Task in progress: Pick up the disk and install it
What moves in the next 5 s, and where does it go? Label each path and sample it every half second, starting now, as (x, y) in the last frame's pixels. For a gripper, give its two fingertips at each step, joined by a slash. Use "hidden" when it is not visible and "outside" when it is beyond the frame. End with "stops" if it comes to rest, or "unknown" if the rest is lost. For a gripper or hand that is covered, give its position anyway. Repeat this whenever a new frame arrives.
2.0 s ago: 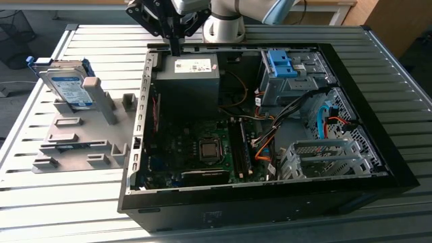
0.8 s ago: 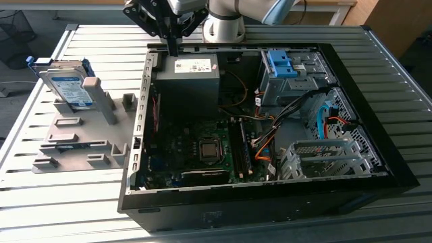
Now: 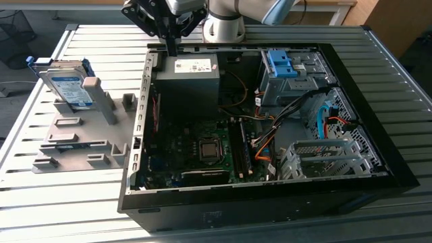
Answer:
gripper: (178, 55)/(178, 55) (177, 55)/(177, 55) (177, 55)/(176, 55) (176, 55)/(176, 55) (174, 55)/(174, 55) (173, 55)/(172, 55) (171, 55)/(171, 55) (170, 55)/(169, 55) (168, 55)/(168, 55) stops

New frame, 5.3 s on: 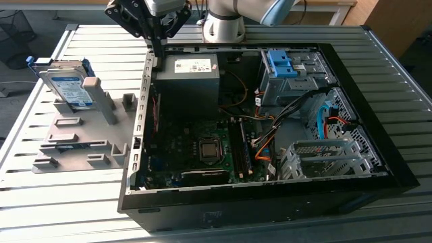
gripper: (165, 56)/(165, 56) (164, 56)/(164, 56) (163, 56)/(162, 56) (162, 56)/(161, 56) (160, 56)/(160, 56) (159, 56)/(159, 56) (158, 56)/(157, 56) (156, 56)/(156, 56) (155, 57)/(155, 57) stops

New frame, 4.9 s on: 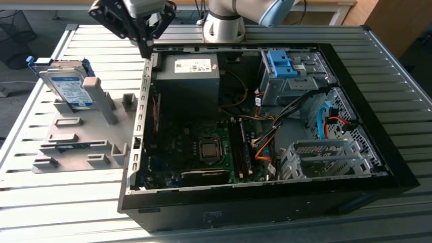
gripper: (153, 57)/(152, 57) (151, 57)/(151, 57) (150, 57)/(150, 57) (149, 57)/(149, 57) (148, 57)/(147, 57) (146, 57)/(146, 57) (145, 58)/(144, 58) (143, 58)/(143, 58) (140, 58)/(140, 58) (135, 57)/(135, 57) (130, 56)/(130, 56)

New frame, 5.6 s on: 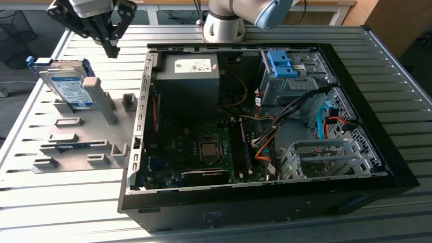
gripper: (119, 56)/(119, 56) (112, 56)/(112, 56) (106, 56)/(106, 56) (105, 56)/(104, 56) (104, 56)/(104, 56) (103, 56)/(103, 56) (97, 54)/(97, 54) (92, 53)/(92, 53) (85, 53)/(84, 53) (77, 53)/(77, 53) (73, 53)/(72, 53)

